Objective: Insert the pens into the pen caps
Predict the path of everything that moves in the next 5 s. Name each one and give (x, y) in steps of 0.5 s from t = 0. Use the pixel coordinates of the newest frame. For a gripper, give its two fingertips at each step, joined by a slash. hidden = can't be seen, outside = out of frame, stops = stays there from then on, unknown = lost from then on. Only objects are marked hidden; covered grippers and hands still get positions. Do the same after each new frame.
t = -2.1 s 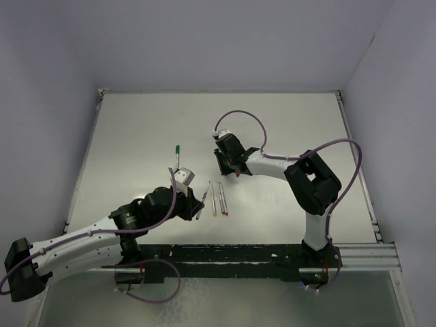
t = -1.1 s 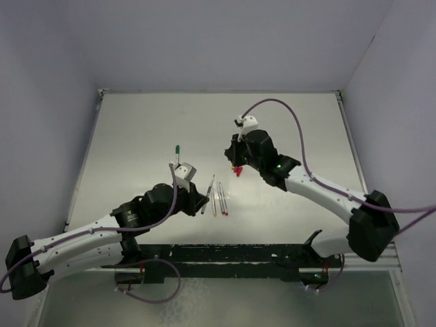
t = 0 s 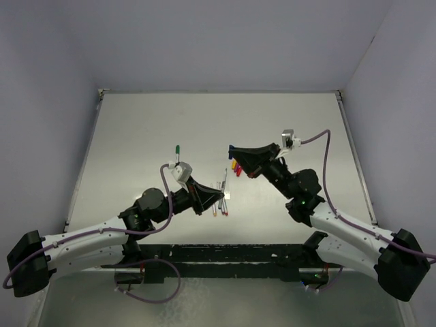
white pen with blue tip: (223, 189) (221, 187) (221, 185) (221, 185) (219, 185) (217, 183) (216, 183) (212, 183) (210, 184) (206, 181) (198, 173)
blue pen cap: (231, 152) (227, 155) (224, 157) (223, 159) (221, 160) (217, 165) (214, 166) (210, 167) (207, 168) (203, 166) (194, 160)
robot's left gripper: (223, 192)/(223, 193) (222, 191)/(222, 191) (221, 190)/(221, 191) (221, 189)/(221, 190) (220, 189)/(220, 189) (219, 186)/(219, 187) (216, 185)/(217, 186) (213, 185)/(213, 185) (211, 185)/(211, 185) (208, 183)/(208, 183) (200, 177)/(200, 177)
robot's right gripper: (231, 149)/(231, 149) (226, 153)/(226, 153) (224, 155)/(224, 155) (224, 156)/(224, 156) (221, 157)/(221, 157) (217, 162)/(217, 162) (213, 166)/(213, 166) (208, 167)/(208, 167) (205, 169)/(206, 168) (203, 167)/(204, 167) (210, 175)/(216, 171)

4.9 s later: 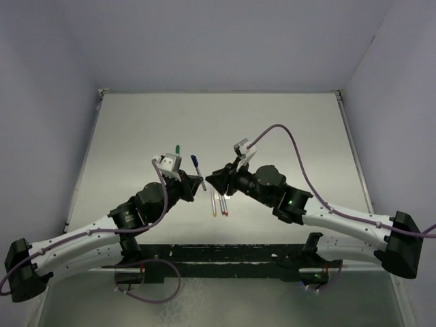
white pen with blue tip: (200, 174) (190, 167) (190, 158) (186, 160) stops
blue pen cap: (195, 161) (188, 152) hidden hidden hidden hidden (185, 149) stops
robot's left gripper: (201, 176)/(202, 177) (191, 170)/(192, 170) (191, 159)/(191, 159) (188, 161)/(188, 161) (184, 163)/(184, 163) (182, 162)/(186, 162) (179, 154)/(184, 154) (171, 169)/(178, 169) (174, 179)/(180, 179) (180, 186)/(186, 187) (183, 188)/(189, 189)
robot's right gripper: (207, 176)/(212, 173) (219, 177)/(226, 173) (222, 178)/(229, 174) (223, 179)/(230, 175) (223, 180)/(230, 176) (223, 180)/(230, 176) (219, 189)/(227, 186) (208, 196)/(215, 193) (205, 199)/(211, 196) (207, 196)/(213, 194) (210, 195)/(214, 193)

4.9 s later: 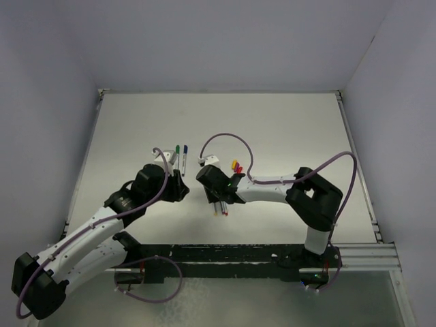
white pen with yellow tip: (214, 200) (212, 198) (215, 178) (223, 171) (224, 171) (222, 171) (220, 170) (215, 172) (208, 181) (202, 188) (201, 189)
robot's left gripper: (183, 188)/(189, 189) (182, 188)/(188, 189) (185, 188)/(192, 189) (213, 183)/(219, 188) (220, 176)/(226, 182) (223, 176)/(229, 181) (226, 176)/(226, 176) (221, 176)/(221, 176) (210, 188)/(210, 188) (205, 193)/(205, 193) (204, 195)/(204, 195)
robot's right gripper: (210, 195)/(214, 193) (208, 193)/(208, 193) (208, 173)/(208, 173) (224, 164)/(224, 164) (224, 164)/(224, 164) (221, 164)/(221, 164) (219, 165)/(219, 165) (218, 168)/(223, 166) (228, 153)/(236, 153) (227, 159)/(232, 159) (230, 163)/(234, 162)

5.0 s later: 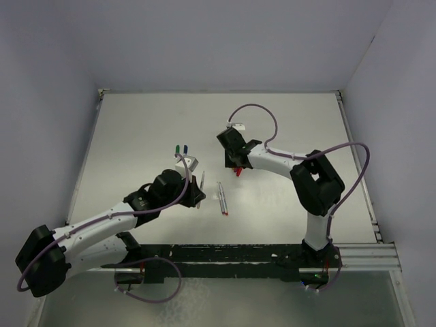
white pen with yellow tip: (201, 189) (202, 191) (202, 191) (202, 191) (202, 191) (202, 191) (204, 189) (216, 182) (222, 179) stops
yellow pen cap: hidden hidden hidden hidden (232, 163) (231, 163) (228, 152) (226, 153) (224, 150) (222, 151) (220, 153)
robot's left gripper: (204, 195)/(204, 195) (205, 196)/(205, 196) (205, 196)/(205, 196) (205, 196)/(205, 196) (206, 196)/(206, 196) (205, 196)/(205, 196) (207, 195)/(207, 195) (221, 188)/(221, 188) (227, 184)/(227, 184) stops
robot's right gripper: (230, 163)/(234, 163) (229, 165)/(235, 164) (229, 165)/(236, 164) (228, 161)/(235, 161) (228, 161)/(232, 161) (230, 161)/(230, 161) (228, 148)/(228, 148) (226, 151)/(226, 151) (224, 147)/(224, 147) (222, 147)/(222, 147) (221, 150)/(221, 150)

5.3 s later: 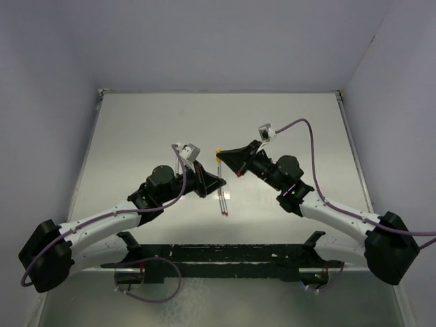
white pen with yellow tip: (219, 176) (218, 175) (214, 174) (211, 173) (208, 166) (205, 160) (196, 159) (191, 159) stops
yellow pen cap: (219, 155) (216, 157) (213, 157) (211, 156) (208, 150) (206, 143) hidden hidden hidden hidden hidden
robot's left gripper: (225, 181)/(225, 181) (223, 179)/(223, 179) (219, 177)/(219, 177) (216, 176)/(216, 176) (212, 171)/(212, 171) (208, 166)/(208, 166) (194, 161)/(194, 161) (190, 164)/(190, 164) (190, 164)/(192, 164) (191, 163)/(195, 164) (186, 159)/(192, 159)
robot's right gripper: (218, 153)/(218, 153) (215, 157)/(215, 157) (212, 157)/(212, 157) (209, 156)/(209, 156) (206, 153)/(211, 151) (227, 150)/(233, 148) (232, 160)/(237, 158) (232, 162)/(238, 161) (231, 163)/(237, 162) (232, 169)/(237, 168) (226, 197)/(231, 195)

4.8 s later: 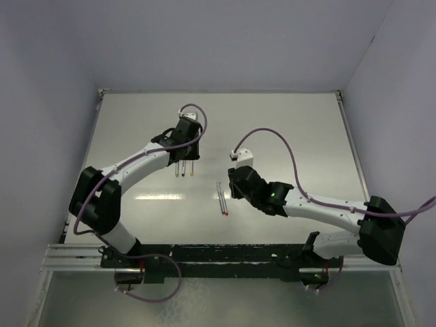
robot's left gripper: (190, 154)/(196, 155) (180, 169)/(185, 169) (178, 178)/(184, 178) (179, 179)/(185, 179) stops
robot's right gripper: (230, 184)/(235, 183) (220, 201)/(225, 198) (213, 200)/(218, 197) (215, 195)/(220, 193) (216, 196)/(221, 194) (213, 195)/(218, 193) (213, 192)/(217, 190) stops

